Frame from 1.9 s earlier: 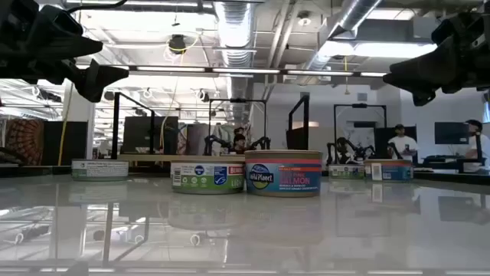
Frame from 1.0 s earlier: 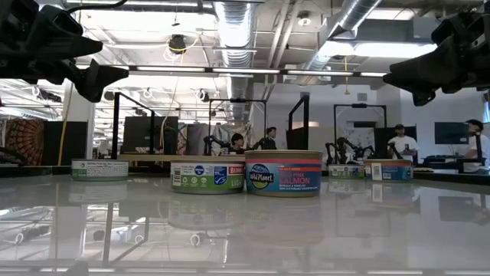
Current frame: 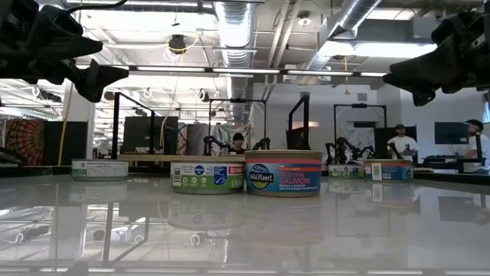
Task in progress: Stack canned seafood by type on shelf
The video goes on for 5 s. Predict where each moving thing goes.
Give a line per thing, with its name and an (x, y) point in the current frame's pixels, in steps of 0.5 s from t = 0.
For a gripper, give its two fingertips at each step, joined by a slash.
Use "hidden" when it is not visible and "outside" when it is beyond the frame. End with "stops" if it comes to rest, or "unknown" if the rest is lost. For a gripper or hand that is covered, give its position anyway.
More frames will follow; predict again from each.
robot's left gripper: (124, 85)/(101, 63) (129, 83)/(115, 57) (143, 49)/(140, 28) (169, 44)/(171, 28) (180, 96)/(196, 77) (163, 125)/(185, 108) (139, 149)/(161, 134) (136, 151)/(158, 135) (162, 135)/(182, 110) (190, 122)/(206, 98) (189, 119)/(201, 95)
robot's right gripper: (390, 74)/(383, 82) (390, 74)/(383, 82) (390, 73)/(383, 82) (390, 74)/(383, 82) (390, 73)/(383, 82) (389, 70)/(383, 82) (377, 49)/(376, 56) (333, 35)/(333, 35) (313, 98)/(315, 100) (348, 126)/(352, 128) (386, 134)/(387, 135)

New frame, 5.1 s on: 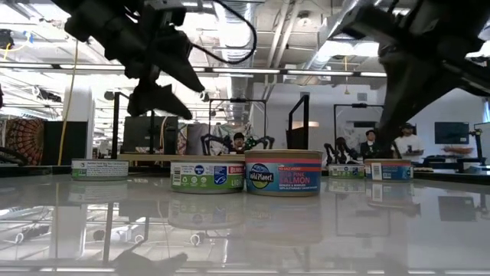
green Bumble Bee tuna can: (207, 177) (207, 177) (207, 177) (196, 177) (142, 174) (106, 173) (85, 172) stops
robot's left gripper: (193, 113)/(202, 90) (233, 93)/(233, 92) (221, 109)/(222, 109) (206, 151)/(206, 151) (135, 134)/(135, 134) (212, 118)/(212, 118) (224, 127)/(224, 127) (222, 128)/(222, 128) (218, 132)/(228, 123) (220, 129)/(230, 119) (209, 137)/(221, 127)
robot's right gripper: (385, 130)/(387, 131) (401, 127)/(401, 127) (404, 127)/(404, 127) (366, 126)/(366, 127) (372, 121)/(372, 121) (380, 131)/(381, 132) (374, 131)/(380, 135) (337, 138)/(344, 144) (318, 132)/(340, 155) (301, 157)/(315, 170) (302, 159)/(313, 171)

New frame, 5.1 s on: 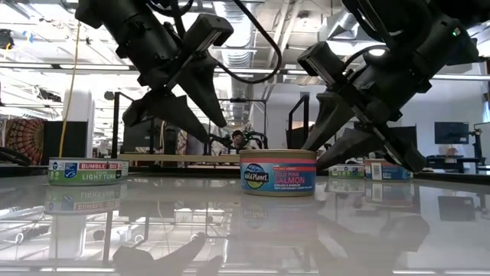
blue and pink salmon can: (278, 172) (278, 172) (284, 173) (284, 173) (284, 173) (283, 173) (283, 162) (285, 153) stops
robot's left gripper: (208, 138)/(222, 125) (199, 187)/(231, 168) (210, 181)/(244, 155) (212, 180)/(246, 151) (204, 154)/(235, 125) (227, 160)/(260, 126) (226, 164)/(260, 129) (236, 154)/(269, 115) (238, 151)/(272, 112) (238, 150)/(271, 106) (247, 143)/(277, 101)
robot's right gripper: (302, 159)/(313, 171) (303, 160)/(315, 171) (307, 163)/(318, 174) (308, 164)/(319, 174) (309, 164)/(320, 174) (310, 164)/(321, 174) (315, 168)/(319, 172) stops

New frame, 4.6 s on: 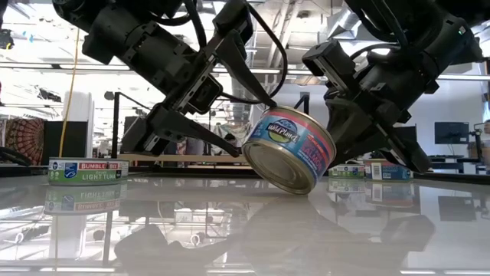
blue and pink salmon can: (289, 150) (284, 151) (283, 150) (285, 146) (293, 146) (321, 147) (306, 161) (291, 174) (292, 174) (292, 173) (291, 166)
robot's left gripper: (239, 150)/(271, 107) (246, 143)/(276, 101) (239, 151)/(270, 111) (239, 151)/(269, 112) (260, 166)/(290, 121) (310, 163)/(331, 107) (241, 178)/(277, 137) (244, 193)/(281, 151) (239, 161)/(271, 121) (223, 141)/(253, 105) (237, 184)/(276, 136)
robot's right gripper: (315, 169)/(317, 171) (312, 165)/(313, 167) (305, 158)/(307, 160) (308, 160)/(310, 162) (303, 155)/(305, 156) (311, 157)/(313, 159) (310, 140)/(312, 142) (319, 147)/(321, 150) (322, 118)/(333, 131) (316, 151)/(338, 174) (317, 160)/(322, 165)

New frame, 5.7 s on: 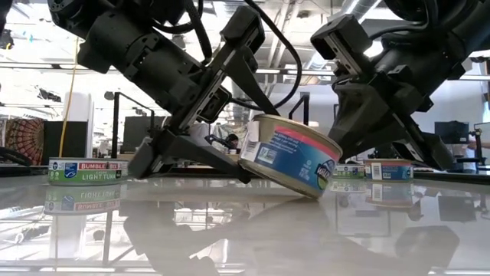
blue and pink salmon can: (291, 156) (291, 156) (293, 144) (290, 120) (261, 109) (265, 123) (270, 136) (271, 139) (270, 141) (270, 144) (271, 146)
robot's left gripper: (253, 173)/(286, 128) (259, 165)/(282, 133) (260, 166)/(282, 136) (264, 117)/(279, 94) (240, 107)/(250, 93) (253, 126)/(262, 115) (259, 140)/(268, 128) (258, 141)/(267, 128) (255, 145)/(268, 130) (253, 148)/(268, 131) (252, 149)/(268, 132)
robot's right gripper: (323, 160)/(325, 163) (319, 159)/(322, 162) (331, 126)/(341, 138) (425, 130)/(433, 142) (416, 149)/(427, 159) (377, 145)/(389, 151) (369, 145)/(382, 151) (363, 143)/(376, 149) stops

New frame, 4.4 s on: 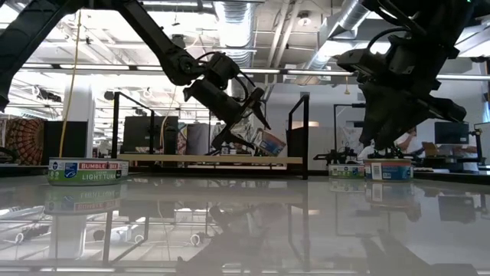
green Bumble Bee tuna can: (85, 172) (85, 172) (85, 172) (85, 172) (85, 172) (85, 172) (85, 172) (104, 173) (153, 177) (190, 180) (206, 182)
robot's left gripper: (255, 146)/(269, 129) (253, 149)/(268, 132) (254, 138)/(269, 120) (254, 123)/(268, 106) (253, 58)/(269, 40) (246, 45)/(268, 13) (196, 108)/(217, 76) (86, 135)/(106, 131) (76, 169)/(93, 173) (186, 134)/(209, 100) (171, 124)/(202, 86)
robot's right gripper: (363, 143)/(376, 149) (364, 143)/(377, 149) (365, 143)/(378, 150) (365, 143)/(378, 149) (378, 138)/(391, 145) (396, 112)/(403, 121) (375, 77)/(377, 80) (286, 82)/(290, 86) (263, 82)/(267, 86) (360, 106)/(363, 109) (386, 120)/(389, 122)

